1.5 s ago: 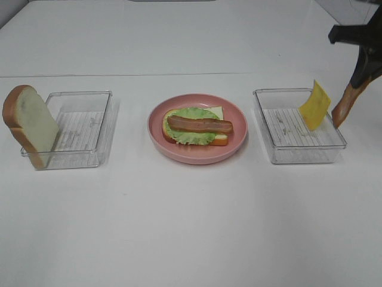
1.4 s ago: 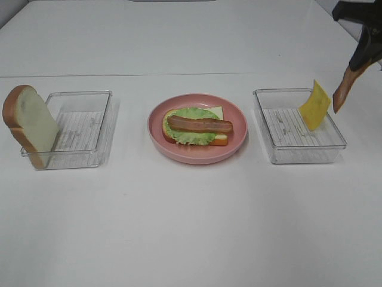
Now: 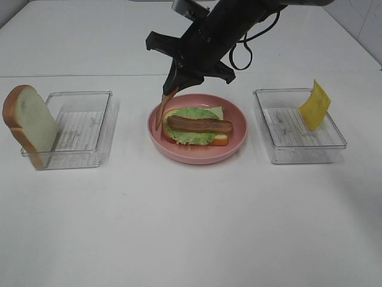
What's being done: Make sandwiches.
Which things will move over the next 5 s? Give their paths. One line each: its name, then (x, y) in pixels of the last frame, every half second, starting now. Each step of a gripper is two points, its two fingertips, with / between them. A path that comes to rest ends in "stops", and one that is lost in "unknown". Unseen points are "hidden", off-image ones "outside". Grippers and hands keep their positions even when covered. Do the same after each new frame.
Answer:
bacon strip: (165, 106) (181, 113) (196, 121) (199, 124) stops
yellow cheese slice: (315, 105) (315, 105) (315, 105) (315, 105) (315, 105) (315, 105) (315, 105) (315, 105) (315, 105) (311, 102) (295, 79)
right gripper: (165, 93)/(168, 95) (184, 102)/(189, 103) (204, 111)/(209, 111) (210, 95)/(257, 90) (263, 58)/(314, 56) (299, 76)/(349, 77) (298, 94)/(344, 97) (300, 98)/(337, 101) (307, 102)/(329, 104) (312, 98)/(316, 97) (297, 75)/(300, 76)

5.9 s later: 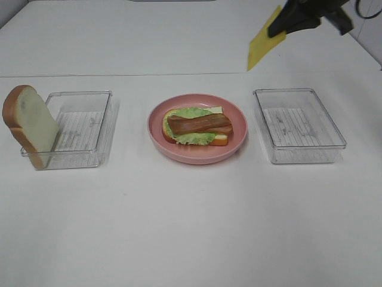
yellow cheese slice: (266, 38) (240, 65) (214, 91) (193, 113) (195, 116) (196, 119) stops
right gripper: (269, 34)/(271, 37) (243, 61)/(246, 64) (218, 89)/(221, 91) (206, 108)/(213, 110) (250, 97)/(273, 99) (294, 86)/(334, 88) (334, 81)/(381, 83) outside outside outside outside

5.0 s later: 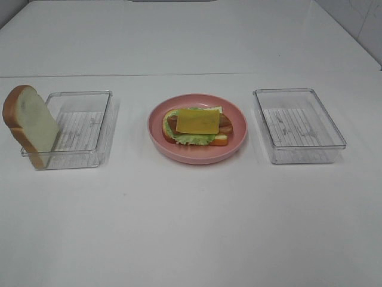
white bread slice: (31, 126) (31, 126) (31, 126) (31, 126) (31, 126) (31, 126) (31, 126) (35, 127) (35, 127) (24, 113) (58, 68)
left gripper: outside outside outside outside outside outside (0, 121)/(58, 121) (18, 126)/(48, 126) (24, 127)/(45, 127) (13, 112)/(32, 111) (50, 69)/(66, 64)

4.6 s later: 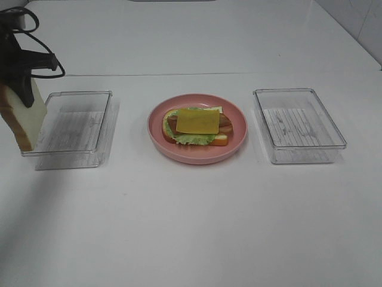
white bread slice: (22, 110) (67, 57) (164, 69) (214, 95) (213, 111) (208, 114) (200, 116) stops
left gripper: (10, 108)/(29, 108) (60, 59)/(76, 53) (157, 70)/(171, 64) (207, 94)/(220, 87) (204, 109)/(217, 103) (193, 112)/(219, 101) (156, 95)/(203, 87) (69, 70)/(122, 69) (14, 54)/(65, 56) outside outside

